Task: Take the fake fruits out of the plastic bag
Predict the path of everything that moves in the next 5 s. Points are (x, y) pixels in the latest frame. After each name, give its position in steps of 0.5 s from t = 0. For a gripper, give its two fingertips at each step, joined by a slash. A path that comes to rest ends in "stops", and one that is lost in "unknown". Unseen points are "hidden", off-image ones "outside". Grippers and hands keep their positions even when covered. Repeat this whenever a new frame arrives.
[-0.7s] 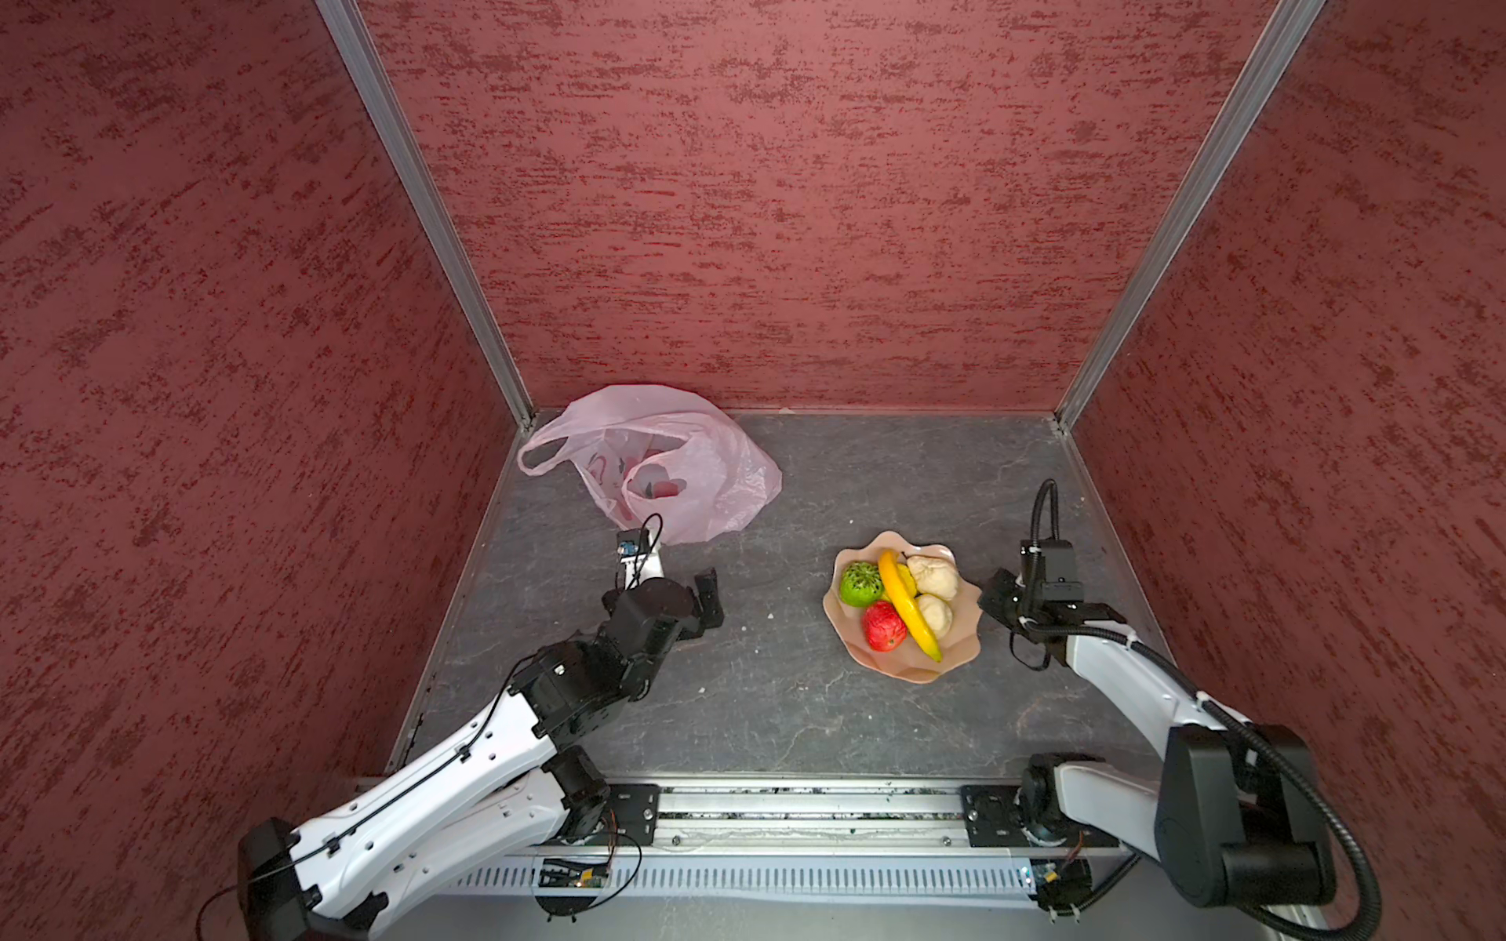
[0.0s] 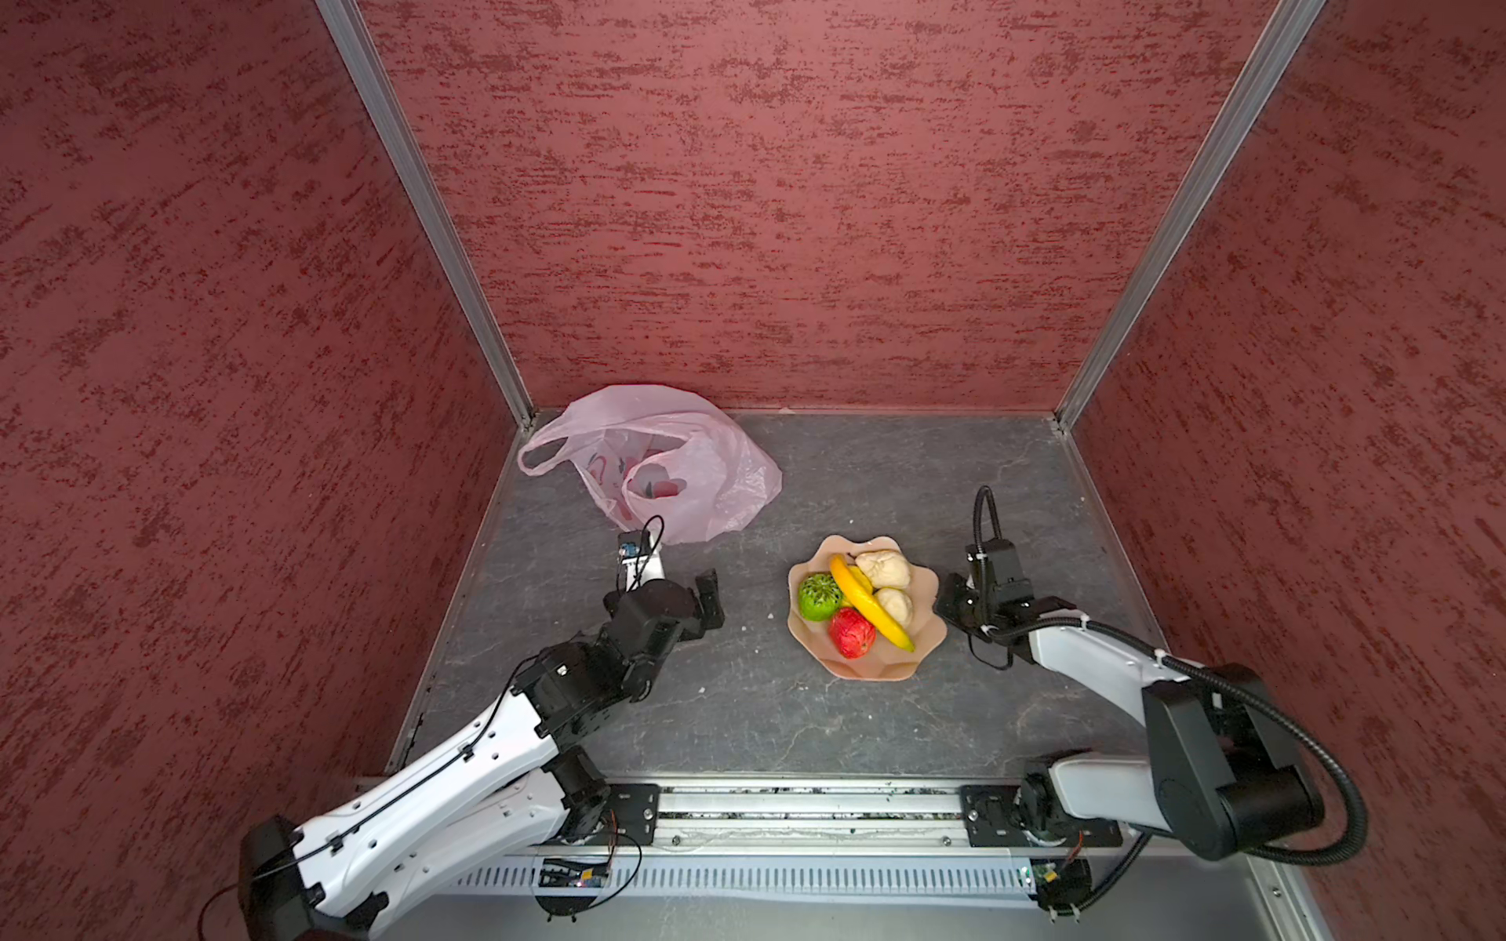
pink scalloped bowl of fake fruits: (866, 607) (836, 605) (819, 605) stops
robot's left gripper: (651, 583)/(714, 574) (639, 586)/(701, 573) (540, 563)/(599, 531) (533, 560)/(590, 535) (548, 540)/(604, 521) (553, 540)/(608, 524) (561, 536)/(617, 523) (571, 532)/(626, 522) stops
robot's right gripper: (936, 599)/(943, 604) (890, 586)/(898, 590) (939, 540)/(982, 558) (970, 524)/(1027, 542) (987, 521)/(1048, 538) (991, 523)/(1051, 541) (1007, 517)/(1067, 538) (997, 520)/(1056, 537) stops

